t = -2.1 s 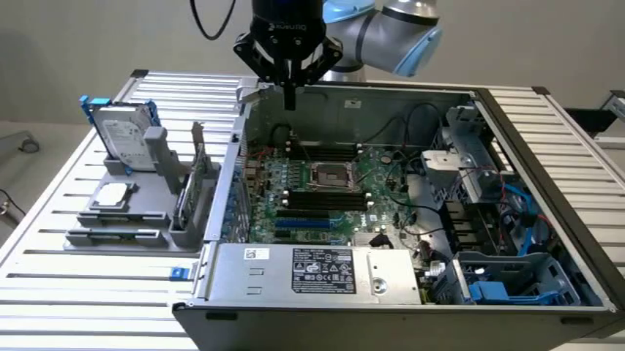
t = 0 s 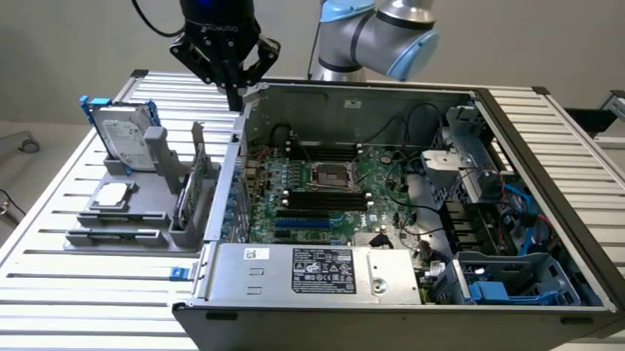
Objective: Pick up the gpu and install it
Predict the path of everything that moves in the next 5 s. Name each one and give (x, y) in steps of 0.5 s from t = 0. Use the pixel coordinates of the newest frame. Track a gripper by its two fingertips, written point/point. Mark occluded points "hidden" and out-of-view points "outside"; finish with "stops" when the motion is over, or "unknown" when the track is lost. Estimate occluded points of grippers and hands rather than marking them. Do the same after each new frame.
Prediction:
gripper: (236, 107)/(236, 107) (219, 111)/(219, 111) (206, 117)/(205, 117) (193, 123)/(193, 123) (181, 129)/(181, 129) (179, 129)/(179, 129) (179, 129)/(179, 129) (179, 129)/(179, 129) (185, 129)/(173, 129) (191, 132)/(168, 130) (193, 137)/(170, 135)

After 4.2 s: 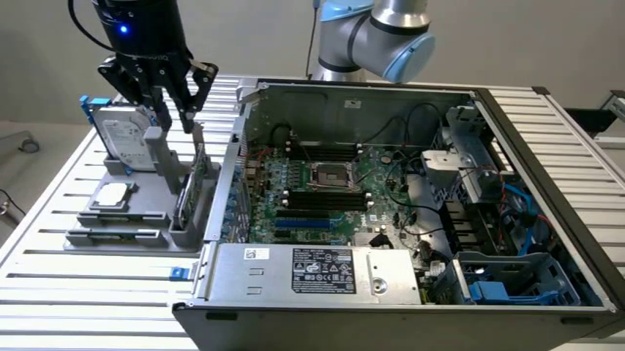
gripper: (189, 130)/(170, 128) (192, 134)/(169, 132) (193, 139)/(170, 137) (194, 143)/(171, 142) (194, 148)/(171, 147) (193, 152)/(171, 152) (192, 157)/(170, 157) (192, 162)/(170, 162) (193, 167)/(171, 167) (193, 172)/(171, 172) (194, 176)/(172, 176)

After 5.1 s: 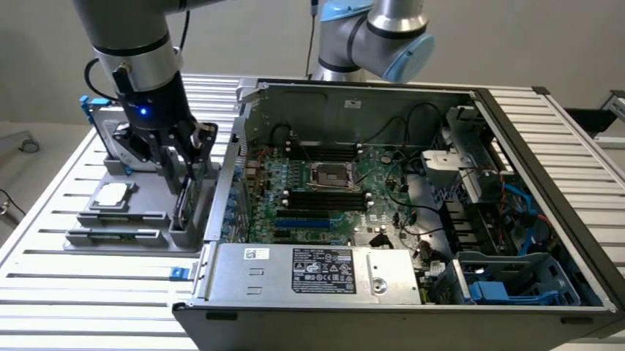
gripper: (194, 176)/(172, 177) (195, 180)/(174, 181) (197, 183)/(176, 183) (198, 184)/(178, 185) (199, 187)/(179, 188) (200, 188)/(180, 189) stops

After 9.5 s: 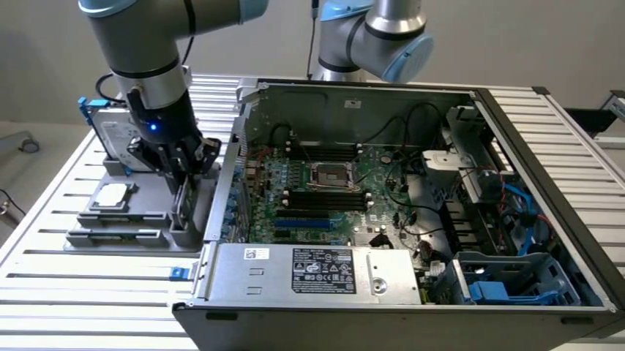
graphics card: (187, 188) (187, 186) (185, 183) (182, 177) (178, 169) (173, 160) (170, 150) (167, 139) (166, 124) (171, 110) (181, 101)
gripper: (194, 186)/(183, 186) (194, 184)/(183, 184) (192, 180)/(181, 180) (190, 172)/(178, 172) (186, 162)/(174, 162) (183, 151)/(170, 151) (180, 139)/(167, 139) (177, 127)/(164, 127) (176, 114)/(162, 113) (179, 99)/(164, 99) (191, 87)/(176, 86)

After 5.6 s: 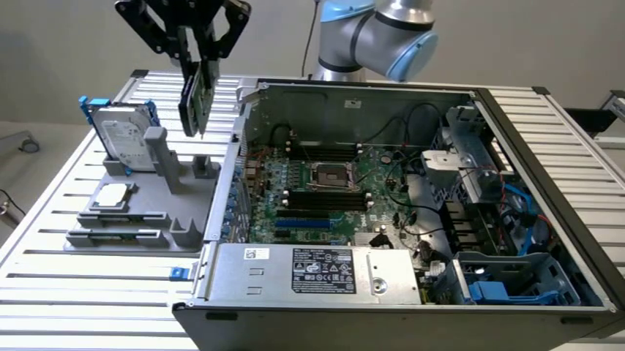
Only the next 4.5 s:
graphics card: (197, 95) (213, 95) (229, 95) (246, 97) (270, 99) (290, 100) (305, 101) (323, 103) stops
gripper: (209, 84)/(194, 83) (226, 84)/(211, 83) (242, 85)/(228, 83) (259, 85)/(244, 84) (276, 85)/(262, 84) (294, 85)/(279, 84) (311, 87)/(296, 86) (325, 91)/(311, 89) stops

